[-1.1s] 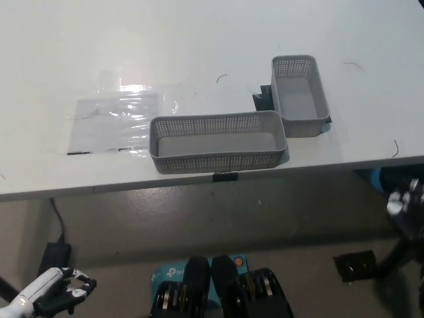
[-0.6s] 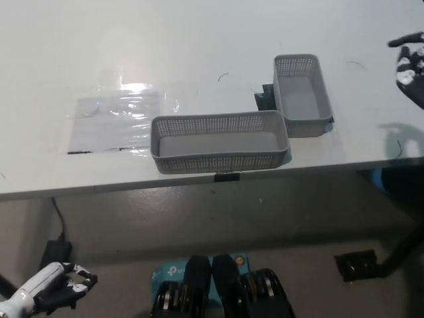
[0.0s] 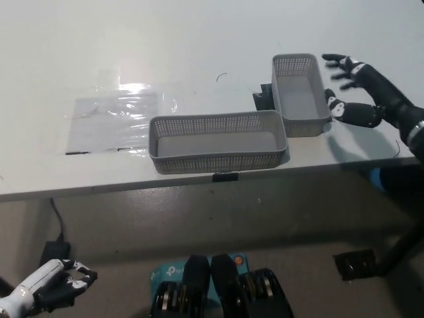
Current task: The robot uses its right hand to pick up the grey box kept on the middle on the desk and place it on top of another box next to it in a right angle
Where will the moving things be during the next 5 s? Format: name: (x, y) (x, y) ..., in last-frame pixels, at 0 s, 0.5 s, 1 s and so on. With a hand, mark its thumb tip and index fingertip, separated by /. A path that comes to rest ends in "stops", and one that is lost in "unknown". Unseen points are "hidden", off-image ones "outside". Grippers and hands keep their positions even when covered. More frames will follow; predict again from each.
short grey perforated basket: (301, 95) (301, 95) (307, 90) (312, 78) (313, 101) (315, 103) (332, 85) (308, 43) (232, 66) (221, 99) (221, 117)
left hand: (95, 275)/(93, 274) (93, 274)/(92, 273) (93, 270)/(94, 272) (95, 265)/(94, 267) (94, 266)/(93, 267) (93, 268)/(93, 269) (93, 273)/(92, 273) (92, 273)/(92, 275) (92, 272)/(93, 275) (93, 269)/(94, 271) (95, 267)/(96, 269)
right hand: (327, 90)/(323, 56) (297, 95)/(290, 54) (305, 126)/(298, 93) (301, 130)/(295, 111) (296, 138)/(288, 121) (297, 136)/(292, 121) (309, 113)/(307, 98) (285, 88)/(281, 66) (217, 112)/(209, 86) (208, 136)/(202, 117) (208, 148)/(204, 134)

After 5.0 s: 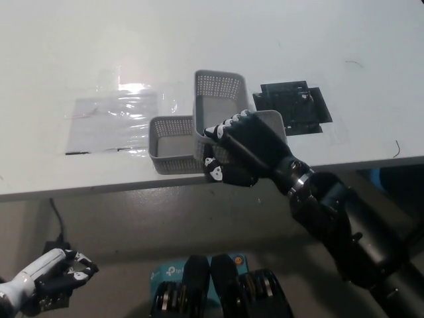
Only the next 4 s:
short grey perforated basket: (221, 117) (213, 113) (213, 116) stops
left hand: (95, 267)/(96, 269) (94, 268)/(95, 270) (93, 272)/(94, 276) (92, 279)/(92, 286) (92, 282)/(92, 289) (94, 283)/(94, 289) stops
right hand: (208, 148)/(204, 134) (201, 173)/(189, 146) (211, 169)/(190, 139) (218, 160)/(194, 111) (240, 152)/(219, 78) (326, 162)/(320, 111) (367, 213)/(367, 194) (360, 236)/(357, 224) (346, 242)/(342, 233)

